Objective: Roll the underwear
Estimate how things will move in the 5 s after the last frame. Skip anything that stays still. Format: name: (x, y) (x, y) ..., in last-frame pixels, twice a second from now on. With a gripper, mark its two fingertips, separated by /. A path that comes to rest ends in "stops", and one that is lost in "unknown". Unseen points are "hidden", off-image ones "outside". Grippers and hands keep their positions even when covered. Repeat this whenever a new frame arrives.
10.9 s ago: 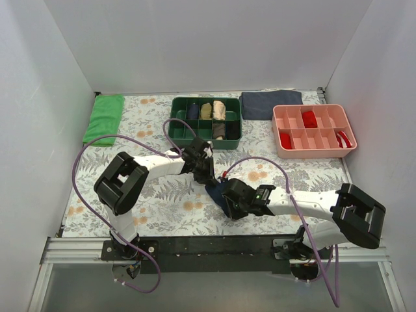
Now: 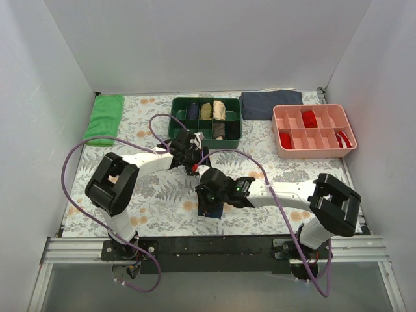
robot's left gripper: (204, 175)/(214, 174) (205, 177)/(213, 175) (208, 175)/(215, 174) (210, 174)/(217, 173) (209, 172)/(219, 170) (207, 166)/(218, 164) (212, 184)/(222, 184) (213, 188)/(221, 189) (215, 188)/(221, 189) (216, 188)/(218, 188) (209, 191)/(210, 191)
robot's right gripper: (198, 211)/(198, 211) (202, 217)/(202, 217) (201, 219)/(201, 219) (204, 222)/(204, 222) (199, 214)/(202, 211) (238, 191)/(243, 190) (243, 197)/(247, 197) (238, 194)/(242, 194) stops

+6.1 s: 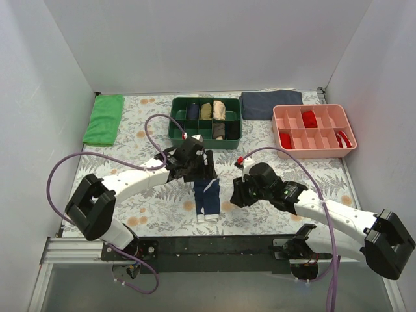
navy underwear with white trim: (207, 196) (207, 196) (207, 196) (207, 196) (207, 196) (207, 196) (207, 196) (206, 196) (203, 193) (201, 190) (202, 189)
robot's left gripper: (199, 179)/(216, 176) (192, 190)/(194, 190) (209, 198)/(210, 198) (207, 209)/(209, 209) (206, 208)/(208, 208) (204, 187)/(216, 186) (173, 189)/(190, 182) (167, 185)/(185, 177) (160, 180)/(179, 171) (158, 178)/(176, 169) (159, 182)/(177, 172)
robot's right gripper: (230, 200)/(235, 197) (216, 184)/(216, 184) (212, 185)/(212, 185) (210, 185)/(210, 185) (208, 182)/(212, 180) (219, 168)/(228, 164) (237, 202)/(237, 202) (223, 214)/(223, 214) (207, 215)/(207, 215) (203, 211)/(209, 203) (203, 222)/(206, 212)

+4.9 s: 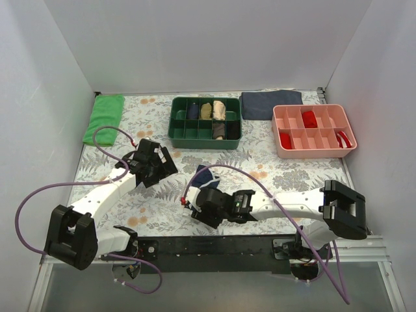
robot's left gripper: (158, 181)/(176, 171) (159, 182)/(177, 172) (159, 179)/(177, 169) (160, 179)/(177, 169) (160, 179)/(178, 169) (160, 179)/(178, 169) (160, 179)/(178, 169) (160, 179)/(178, 169) (169, 175)/(171, 174) (173, 173)/(174, 173) (177, 176)/(178, 176)
robot's right gripper: (205, 220)/(209, 211) (200, 228)/(202, 218) (197, 223)/(198, 213) (194, 222)/(196, 212) (192, 220)/(194, 211) (192, 219)/(193, 215) (191, 216)/(191, 216) (197, 213)/(197, 213) (198, 208)/(198, 208) (197, 197)/(197, 197) (198, 196)/(198, 196)

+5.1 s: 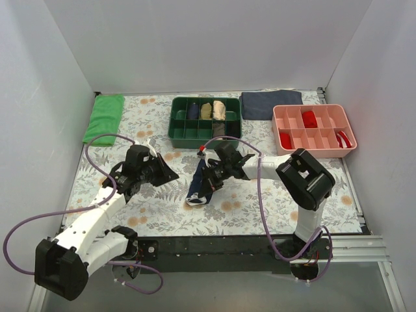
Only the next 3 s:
robot's left gripper: (177, 176)/(178, 176) (191, 199)/(192, 199) (192, 198)/(193, 198) (193, 194)/(194, 193) (193, 193)/(195, 193) (195, 191)/(196, 191) (199, 188)/(200, 188)
robot's right gripper: (198, 196)/(198, 196) (199, 195)/(199, 195) (199, 194)/(199, 194) (199, 193)/(199, 193) (200, 193)/(200, 193) (200, 193)/(201, 193) (204, 182)/(208, 179)

